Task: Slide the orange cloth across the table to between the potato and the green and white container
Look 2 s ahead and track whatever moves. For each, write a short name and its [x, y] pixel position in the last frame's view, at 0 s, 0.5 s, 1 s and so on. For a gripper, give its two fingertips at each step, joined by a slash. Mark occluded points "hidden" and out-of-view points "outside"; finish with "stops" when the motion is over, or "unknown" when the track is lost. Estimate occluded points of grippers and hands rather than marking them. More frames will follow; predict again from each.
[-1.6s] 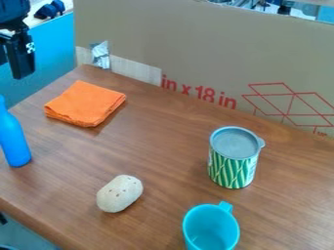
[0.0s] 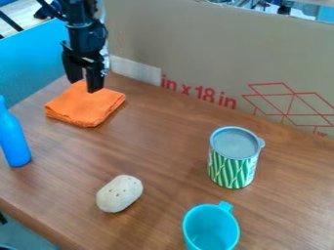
orange folded cloth: [85, 103] [85, 103] [85, 110] [110, 128] [135, 145]
black robot gripper: [76, 81]/[95, 91] [77, 88]/[96, 100] [80, 96]/[97, 110] [105, 111]/[122, 126] [129, 127]/[148, 142]

